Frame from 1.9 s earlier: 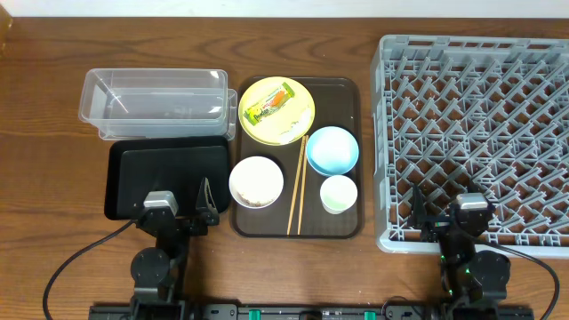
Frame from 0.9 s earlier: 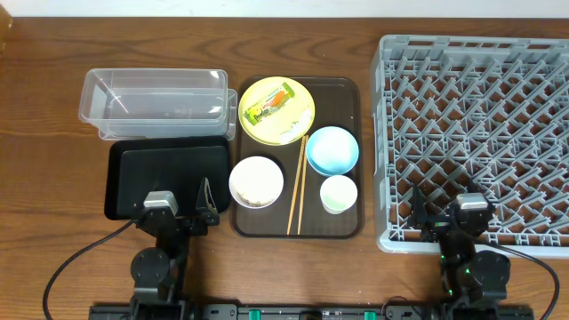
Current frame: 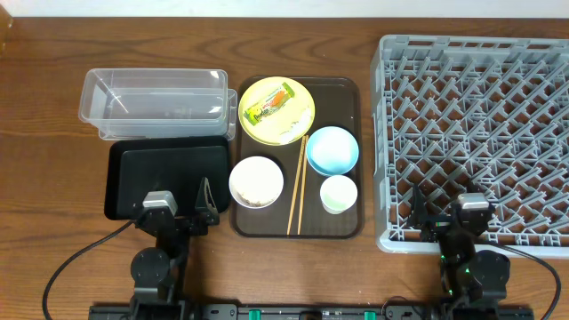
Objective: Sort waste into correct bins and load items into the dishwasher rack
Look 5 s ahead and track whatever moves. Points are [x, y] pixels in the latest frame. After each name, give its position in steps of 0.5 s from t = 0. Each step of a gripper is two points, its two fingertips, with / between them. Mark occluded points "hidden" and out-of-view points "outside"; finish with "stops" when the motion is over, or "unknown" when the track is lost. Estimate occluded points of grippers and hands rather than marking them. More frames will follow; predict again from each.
robot's left gripper: [158, 183]/[205, 182] [162, 191]/[207, 185] [164, 180]/[211, 172] [185, 126]/[230, 125] [257, 100]/[292, 115] [279, 116]/[308, 131] [284, 126]/[301, 135] [287, 129]/[298, 134] [293, 135]/[299, 138] [290, 130]/[302, 134] [286, 131]/[300, 136]
robot's right gripper: [416, 185]/[465, 182] [427, 174]/[477, 174] [421, 159]/[470, 160] stops

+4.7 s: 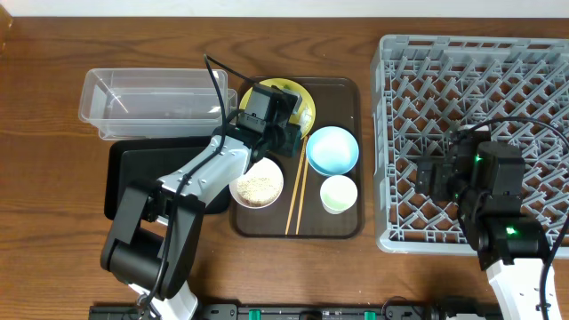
crumpled white tissue: [298, 125] [298, 124] [299, 122] [297, 120] [297, 120] [300, 115] hidden hidden hidden [186, 113] [186, 113]
green snack wrapper: hidden [269, 104] [269, 104] [264, 104] hidden hidden hidden hidden [261, 123] stops
yellow plate: [277, 112] [277, 112] [277, 112] [271, 111] [264, 115] [265, 119] stops
robot's left gripper: [289, 130]/[303, 135] [287, 130]/[298, 134] [291, 134]/[303, 138] [295, 137]/[300, 139] [297, 137]/[298, 138] [301, 134]/[303, 135] [301, 126]/[301, 126] [223, 88]/[225, 88] [192, 96]/[209, 94] [250, 107]/[268, 114] [252, 113]/[276, 128]

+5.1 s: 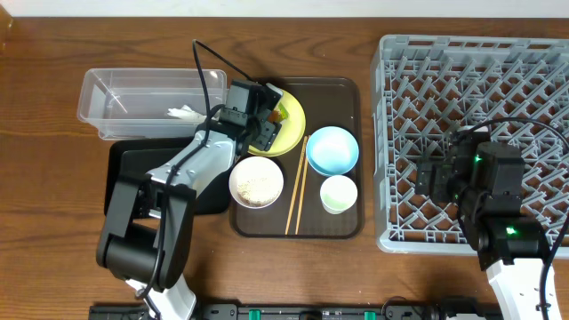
green snack wrapper: [261, 123] hidden hidden hidden hidden hidden [188, 106] stops
white bowl: [256, 182] [256, 182] [256, 182] [256, 182] [256, 182] [256, 182] [256, 182] [254, 181] [242, 177] [231, 172] [212, 159]
leftover rice: [257, 188] [257, 188] [257, 188] [257, 188] [257, 188] [257, 188] [257, 188] [255, 187] [243, 183] [232, 179] [207, 170]
robot's left gripper: [251, 112]/[275, 127] [260, 127]/[267, 131] [267, 116]/[268, 116] [196, 90]/[199, 89] [177, 92]/[193, 80] [214, 119]/[231, 112] [277, 154]/[297, 157] [281, 178]/[297, 179] [288, 173]/[290, 173] [269, 167]/[270, 167] [224, 147]/[225, 146]

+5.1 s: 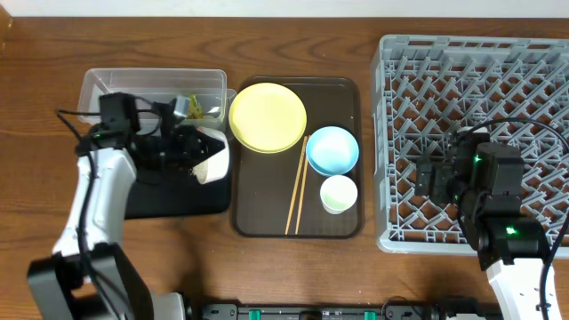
white bowl: [208, 156] [203, 156] [188, 158] [184, 158] [195, 159] [214, 160] [261, 184] [271, 193] stops
leftover rice: [202, 168] [193, 185] stops
white cup: [338, 194] [338, 194] [338, 194] [338, 194] [338, 194] [338, 194] [338, 194] [338, 194] [338, 194] [327, 172] [309, 137]
robot's left gripper: [222, 144]/[222, 144] [199, 140]/[199, 139] [176, 140]/[175, 139] [174, 138]/[173, 137] [172, 136]/[172, 135] [223, 148]/[223, 147] [290, 186]/[294, 187] [287, 174]/[304, 181] [314, 177]/[330, 187] [325, 191]/[329, 193] [300, 146]/[301, 146]
robot's right gripper: [419, 163]/[467, 163] [419, 163]/[467, 163] [419, 163]/[467, 163] [419, 163]/[467, 163] [419, 163]/[467, 163] [419, 163]/[467, 163] [419, 163]/[467, 163] [419, 163]/[467, 163] [419, 163]/[467, 163] [419, 163]/[467, 163] [413, 144]/[461, 141]

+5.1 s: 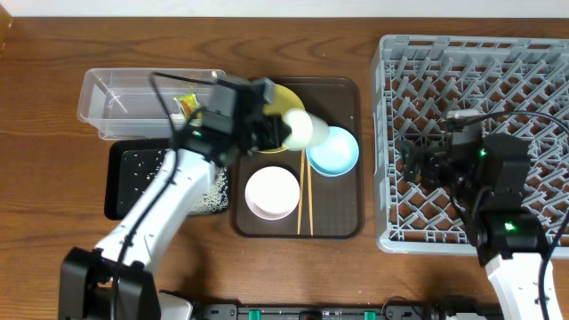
white cup: [305, 130] [329, 123] [343, 135] [345, 137] [354, 138] [370, 139] [451, 132] [478, 177] [470, 186] [465, 192] [461, 196]
robot's left gripper: [293, 131]/[293, 131] [320, 130]/[320, 129] [333, 142]/[333, 142] [334, 144]/[334, 143] [332, 143]/[335, 141] [283, 146]/[297, 143] [235, 137]/[255, 137] [228, 136]/[250, 136] [228, 136]/[250, 136] [228, 136]/[250, 136] [223, 148]/[246, 148]
robot's right gripper: [401, 143]/[446, 137] [350, 167]/[371, 142] [344, 158]/[359, 122] [346, 156]/[354, 131] [347, 156]/[354, 134] [369, 152]/[386, 142] [442, 144]/[469, 145] [470, 176]/[499, 183] [461, 184]/[488, 190] [447, 181]/[490, 192] [442, 143]/[484, 153]

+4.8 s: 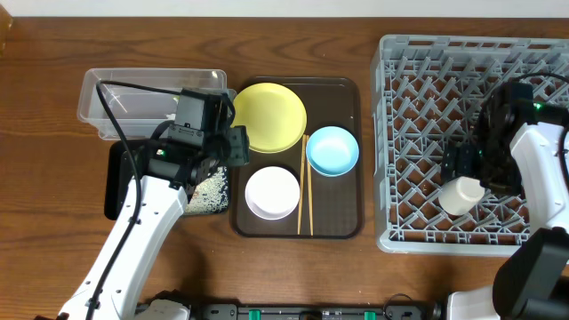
light blue bowl: [333, 151] [333, 151] [333, 151] [333, 151] [330, 152] [370, 105] [418, 53] [442, 53] [440, 56] [432, 58] [425, 60]
robot's left gripper: [227, 139]/[250, 139] [194, 168]/[221, 161] [171, 172]/[200, 156] stops
robot's right gripper: [444, 179]/[490, 191] [398, 106]/[434, 98] [335, 133]/[362, 115] [343, 141]/[355, 134] [350, 142]/[350, 142] [368, 108]/[368, 108] [473, 36]/[473, 36] [473, 40]/[473, 40] [452, 47]/[452, 47] [453, 48]/[453, 48] [442, 58]/[442, 58]

